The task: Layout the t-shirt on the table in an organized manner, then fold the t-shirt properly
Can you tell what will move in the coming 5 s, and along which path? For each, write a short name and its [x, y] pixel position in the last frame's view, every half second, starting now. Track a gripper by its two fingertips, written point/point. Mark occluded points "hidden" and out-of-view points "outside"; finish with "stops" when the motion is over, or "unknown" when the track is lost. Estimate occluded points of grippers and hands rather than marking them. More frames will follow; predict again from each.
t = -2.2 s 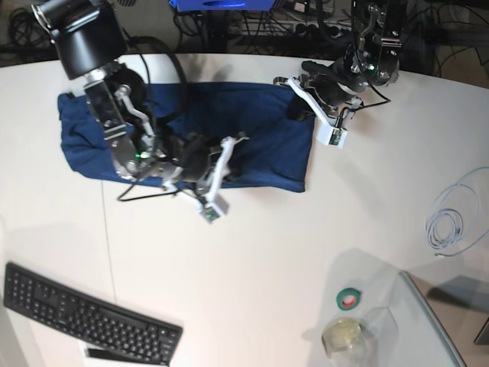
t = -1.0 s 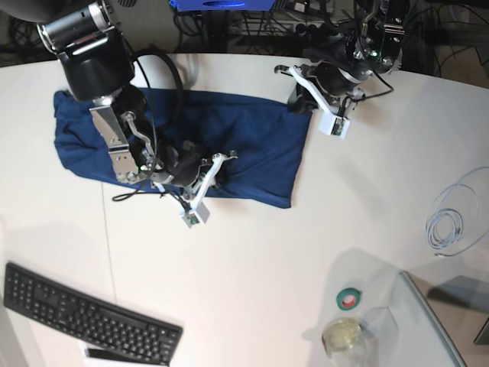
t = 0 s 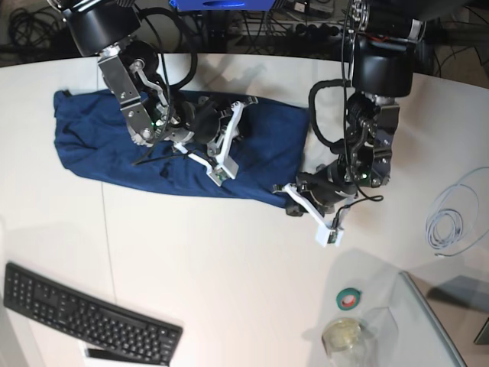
robot's left gripper: [289, 211]/[289, 211] [278, 232]/[278, 232] [285, 222]/[285, 222] [287, 150]/[287, 150] [288, 145]/[288, 145] [287, 134]/[287, 134] stops
robot's right gripper: [247, 139]/[244, 140] [231, 132]/[228, 133] [230, 158]/[227, 159] [81, 186]/[53, 178] [54, 112]/[29, 104] [67, 126]/[46, 121] [53, 124]/[51, 123] [74, 114]/[56, 111] [73, 116]/[65, 114] [61, 128]/[51, 125] [67, 117]/[59, 114]

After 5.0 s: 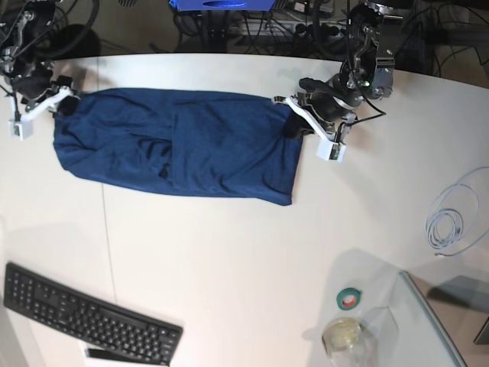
navy blue t-shirt: [182, 143] [182, 143] [182, 143] [182, 143] [183, 143] [187, 142] [193, 139] [204, 138] [219, 142] [225, 145] [227, 145]
robot's left gripper: [289, 133]/[289, 133] [289, 133]/[289, 133] [289, 133]/[289, 133] [289, 133]/[289, 133] [290, 133]/[290, 133] [290, 133]/[290, 133] [289, 133]/[289, 133] [288, 133]/[288, 133] [275, 129]/[274, 129] [266, 125]/[266, 125] [266, 124]/[266, 124]
robot's right gripper: [67, 117]/[59, 114] [60, 132]/[59, 132] [56, 149]/[29, 143] [56, 131]/[35, 115] [102, 128]/[80, 118] [103, 140]/[89, 134] [112, 133]/[110, 133] [116, 148]/[114, 148] [201, 164]/[200, 164] [228, 155]/[227, 155] [235, 166]/[227, 167]

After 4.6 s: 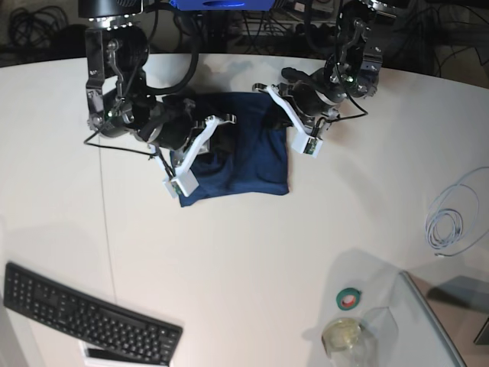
robot's left gripper: [266, 124]/[266, 124] [266, 124]/[266, 124] [310, 127]/[310, 127] [402, 98]/[402, 98] [414, 87]/[414, 87] [419, 90]/[419, 90] [419, 90]/[419, 90] [417, 79]/[417, 79] [417, 82]/[417, 82] stops
robot's right gripper: [229, 156]/[227, 156] [250, 160]/[238, 162] [270, 158]/[246, 164] [238, 190]/[234, 191] [278, 166]/[277, 166] [252, 166]/[249, 167] [279, 118]/[257, 132] [282, 146]/[260, 159] [270, 155]/[255, 163] [272, 151]/[271, 151] [304, 166]/[303, 167]

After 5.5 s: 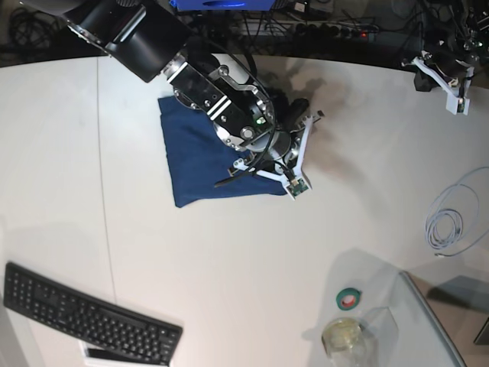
navy blue t-shirt: [228, 141] [229, 141] [229, 141] [229, 141] [229, 141] [229, 139] [234, 140] [218, 139] [200, 133] stops
robot's left gripper: [417, 88]/[417, 88] [416, 91]/[416, 91] [390, 90]/[390, 90] [312, 122]/[290, 108] [281, 141]/[245, 130] [253, 142]/[250, 141] [271, 167]/[269, 165] [211, 162]/[211, 159] [191, 158]/[191, 155] [189, 169]/[190, 158] [170, 218]/[176, 176]
robot's right gripper: [296, 166]/[295, 166] [322, 160]/[301, 174] [181, 165]/[163, 167] [135, 141]/[117, 141] [121, 131]/[104, 132] [83, 135]/[67, 134] [78, 132]/[62, 128] [84, 122]/[69, 116] [95, 116]/[81, 109] [90, 111]/[89, 110] [89, 111]/[88, 111]

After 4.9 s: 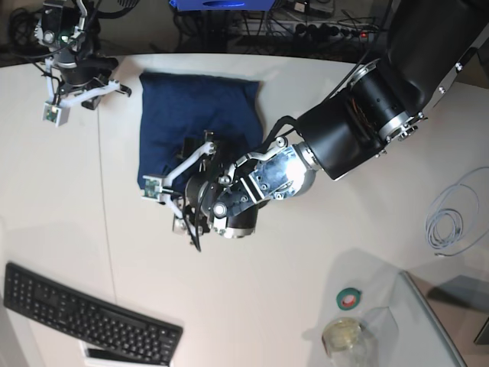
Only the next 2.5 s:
robot's left gripper: [180, 201]/[184, 160] [221, 255]/[213, 219] [321, 89]/[321, 89] outside outside outside
robot's right gripper: [89, 111]/[89, 111] [82, 103]/[82, 103] [51, 36]/[50, 36] outside outside outside

